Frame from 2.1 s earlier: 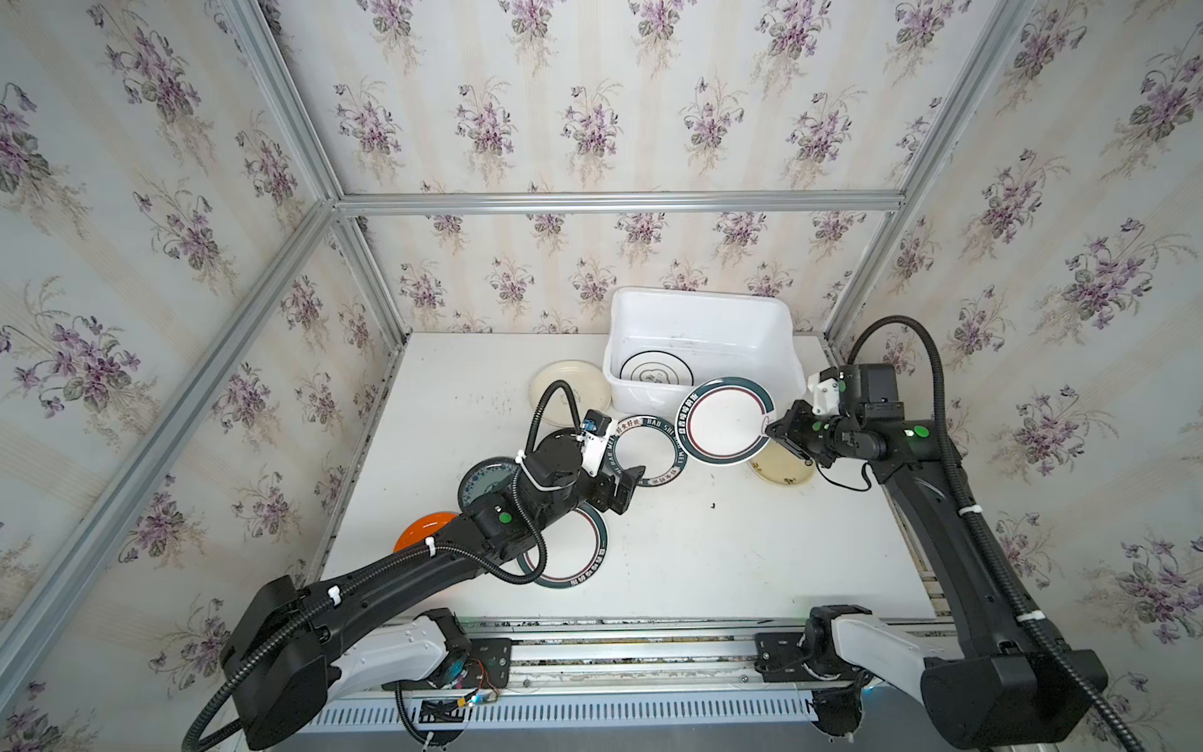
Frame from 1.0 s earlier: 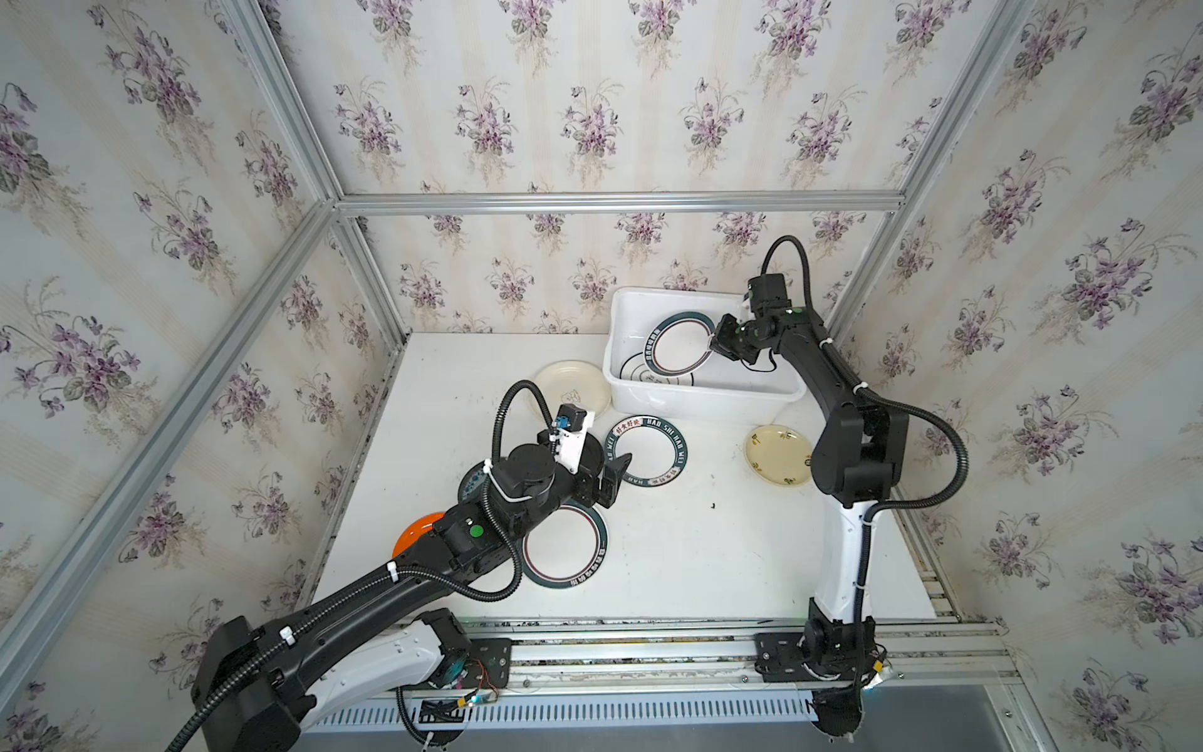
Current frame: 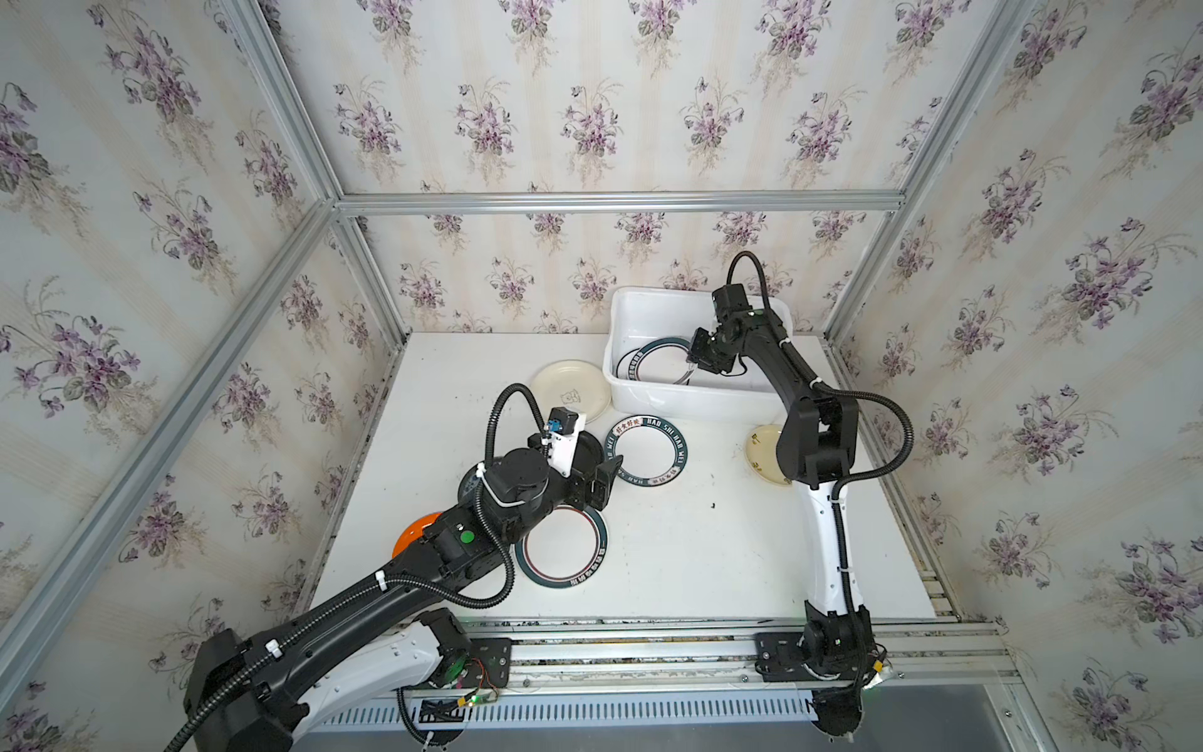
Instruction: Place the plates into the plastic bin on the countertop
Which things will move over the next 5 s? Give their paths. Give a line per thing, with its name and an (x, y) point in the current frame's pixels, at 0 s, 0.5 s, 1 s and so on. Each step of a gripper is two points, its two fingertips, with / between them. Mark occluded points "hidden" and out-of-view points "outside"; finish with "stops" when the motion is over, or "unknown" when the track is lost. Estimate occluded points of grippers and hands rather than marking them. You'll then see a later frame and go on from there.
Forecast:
yellow plate: (780, 455) (780, 455) (780, 455) (780, 455) (780, 455) (780, 455) (778, 453) (774, 449) (776, 454) (769, 440) (744, 419)
right gripper: (686, 353)/(692, 363) (702, 327)/(693, 352) (737, 348)/(734, 375) (785, 401)/(804, 427) (795, 448)/(819, 473) (797, 463)/(813, 481) (797, 465)/(807, 478) (797, 463)/(804, 473) (802, 465)/(806, 473) (800, 453)/(803, 460) (778, 431)/(782, 438)

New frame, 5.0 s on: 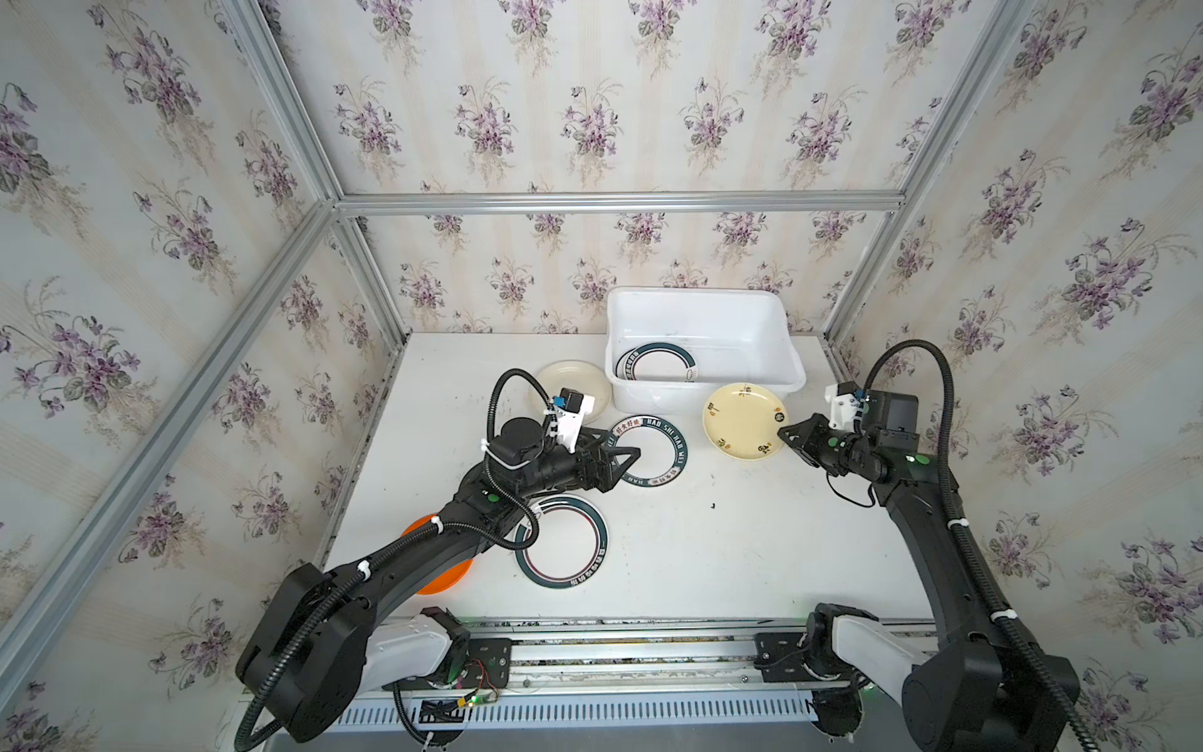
yellow plate: (744, 419) (720, 389) (699, 346) (673, 340) (661, 341) (660, 360) (658, 365) stops
left gripper: (641, 451)/(615, 436) (639, 457)/(617, 438) (628, 459)/(605, 447) (617, 456)/(596, 446) (612, 453)/(592, 444) (610, 455)/(589, 445) (609, 455)/(588, 446) (609, 456)/(588, 447) (609, 457)/(588, 447) (611, 456)/(592, 447) (617, 453)/(601, 444)
right gripper: (778, 431)/(782, 438) (752, 399)/(756, 406) (729, 355)/(733, 363) (702, 340)/(705, 348) (685, 335)/(687, 342) (680, 348)/(680, 357) (679, 337)/(675, 358) (675, 320)/(672, 344) (671, 306)/(670, 335) (680, 328)/(679, 358) (699, 364)/(699, 395)

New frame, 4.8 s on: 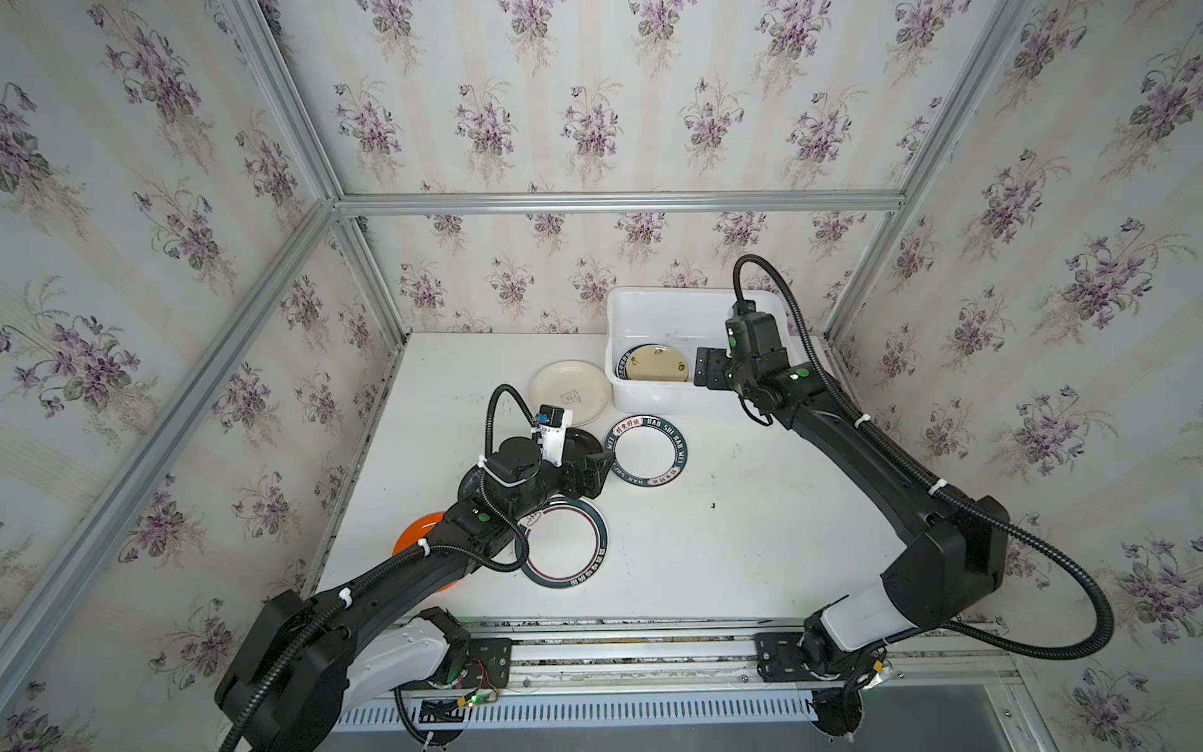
white plate with lettered green rim: (645, 449) (645, 449) (645, 449) (645, 449) (645, 449) (645, 449) (645, 449) (641, 447) (651, 453) (665, 462) (673, 430)
right gripper: (697, 352)/(695, 384) (701, 388)/(707, 418) (697, 421)/(707, 447) (683, 445)/(692, 465) (677, 451)/(686, 468) (679, 451)/(686, 465) (680, 449)/(684, 461) (677, 446)/(680, 455) (687, 448)/(689, 458) (701, 457)/(703, 466) (713, 427)/(716, 435)

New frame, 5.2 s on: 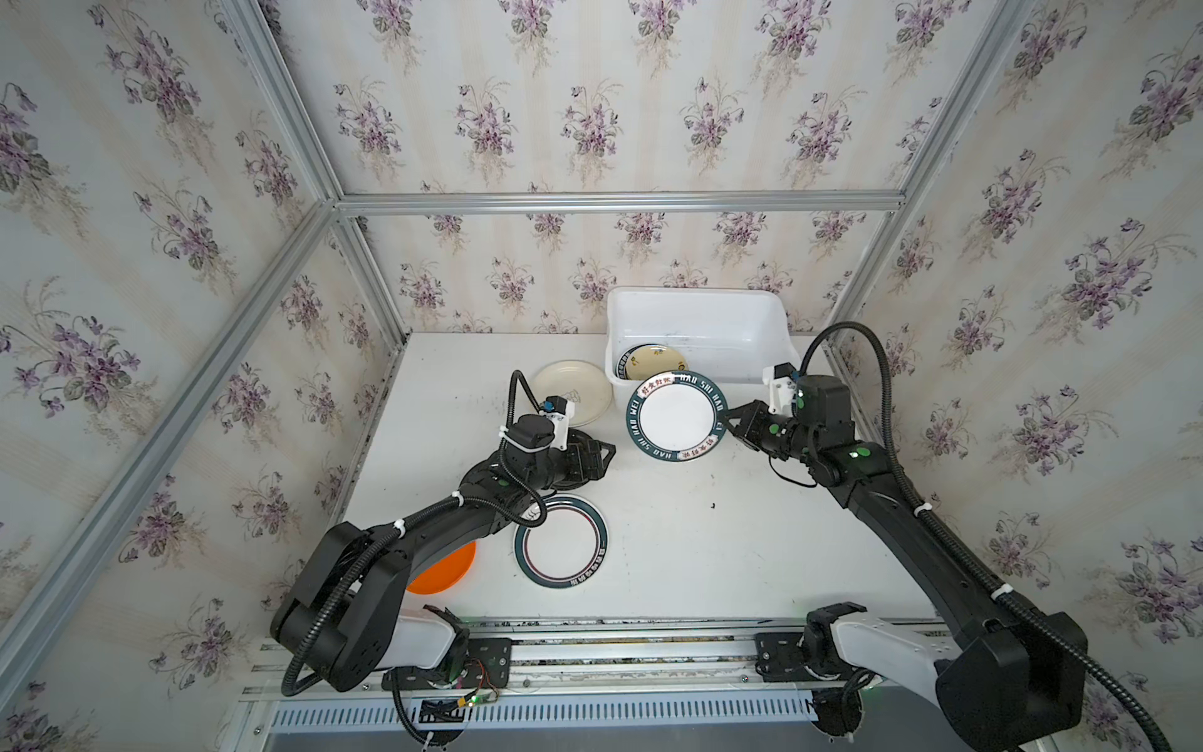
white plate with lettered green rim: (677, 415) (680, 371) (677, 352) (667, 365) (660, 371) stops
left gripper: (617, 447)/(600, 440) (599, 438)/(583, 430) (581, 416)/(565, 411) (574, 391)/(554, 390) (570, 394)/(549, 395) (560, 429)/(539, 428) (545, 472)/(536, 457) (544, 499)/(535, 480) (545, 523)/(534, 502) (545, 540)/(534, 519) (545, 534)/(538, 517)
right gripper: (718, 414)/(722, 421) (716, 367)/(720, 375) (708, 344)/(712, 351) (694, 351)/(697, 360) (695, 321)/(686, 343) (705, 303)/(692, 327) (686, 381)/(702, 403) (682, 400)/(704, 425) (681, 408)/(706, 436) (682, 414)/(707, 444) (682, 417)/(707, 447)

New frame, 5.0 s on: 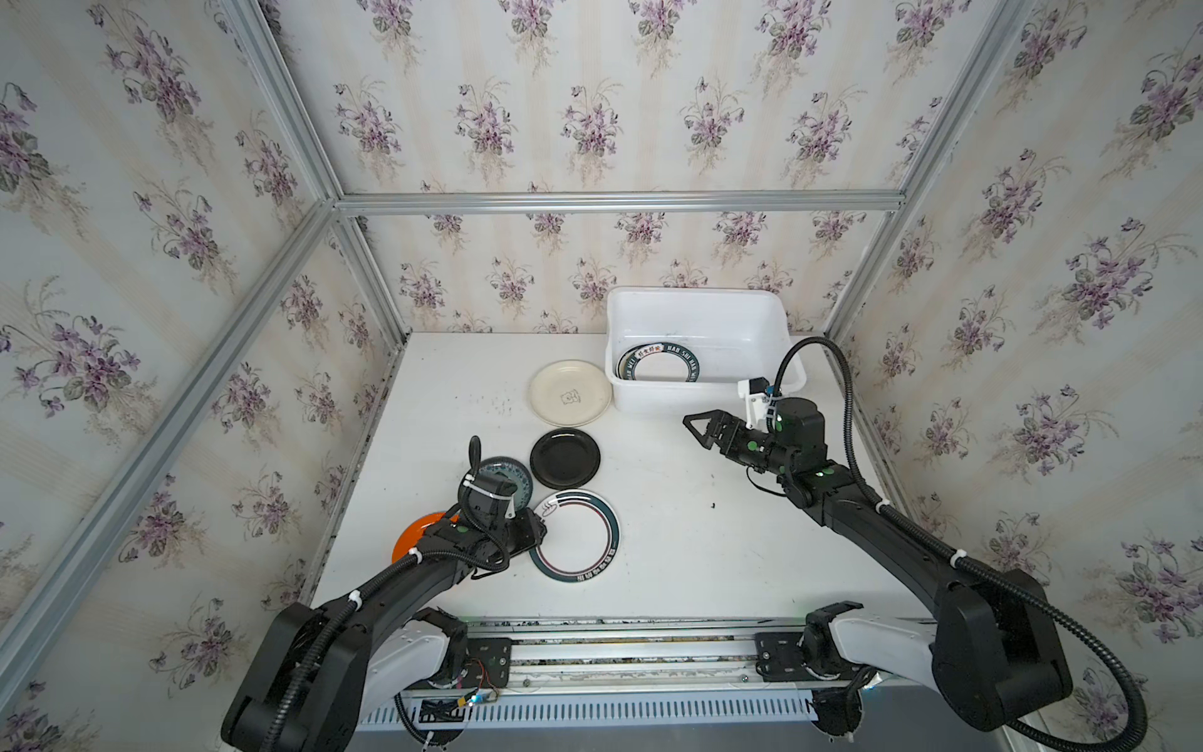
green and red rimmed plate with label: (573, 536) (583, 533) (593, 515) (608, 491) (632, 458) (650, 436) (656, 431) (659, 431) (668, 414) (677, 368) (670, 351)
left gripper: (545, 534)/(538, 517) (546, 531)/(544, 518) (556, 509)/(553, 499) (572, 486)/(568, 477) (594, 454)/(592, 445) (611, 433)/(607, 424) (617, 428)/(614, 418) (623, 427)/(619, 416) (628, 417)/(618, 403) (612, 385)/(592, 375) (590, 371)/(569, 362)
right gripper: (682, 417)/(707, 447) (680, 425)/(705, 453) (680, 429)/(704, 456) (681, 433)/(702, 459) (685, 443)/(700, 469) (694, 440)/(702, 466) (692, 439)/(703, 462) (687, 438)/(703, 457) (694, 417)/(704, 429) (703, 368)/(708, 377) (689, 344)/(693, 351)

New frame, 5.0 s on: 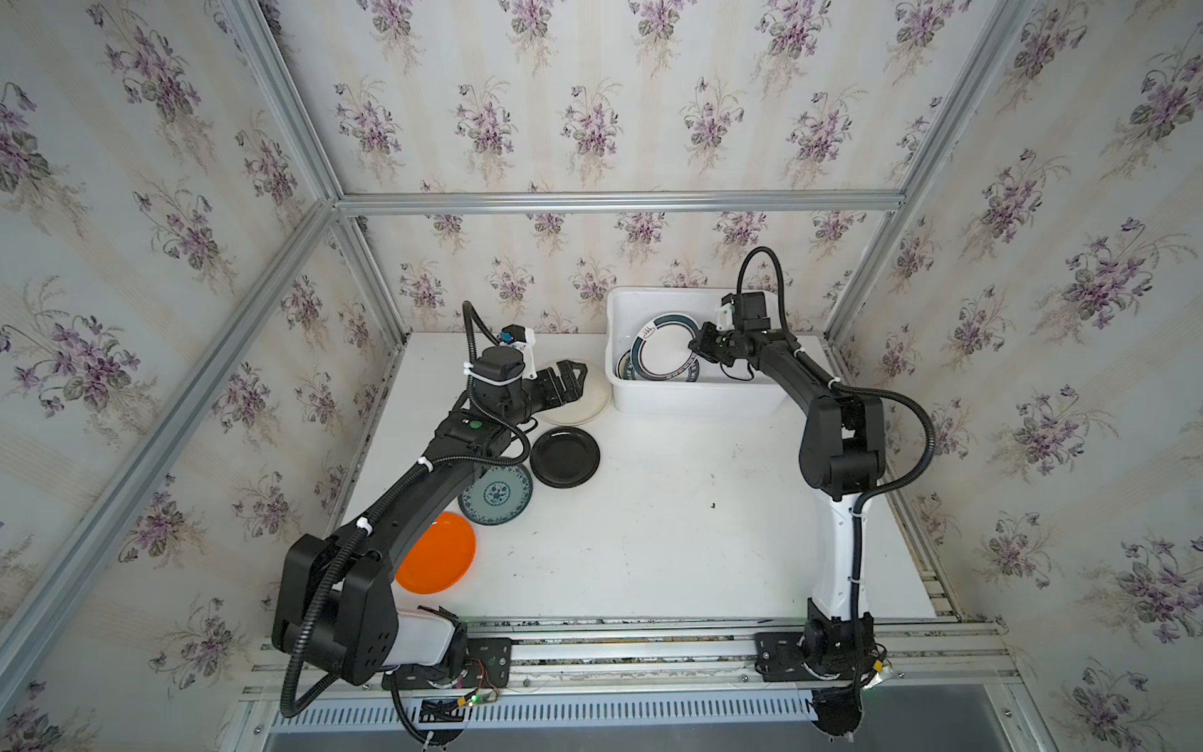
green and red rimmed plate with label: (669, 350) (664, 353) (656, 368) stops
black plate: (564, 457) (564, 457) (564, 457) (564, 457) (564, 457) (564, 457) (564, 457) (564, 457) (566, 457) (587, 457) (599, 459)
left gripper: (588, 370)/(568, 361) (583, 372)/(564, 363) (575, 378)/(556, 368) (568, 401)/(549, 391) (558, 426)/(546, 407) (552, 431)/(541, 410) (547, 435)/(538, 415) (541, 443)/(535, 424) (541, 449)/(537, 432) (559, 453)/(557, 439) (569, 450)/(565, 436)
right gripper: (688, 342)/(692, 350) (680, 346)/(684, 353) (679, 338)/(673, 361) (686, 317)/(683, 345) (690, 374)/(704, 398) (690, 413)/(716, 439) (686, 422)/(715, 450) stops

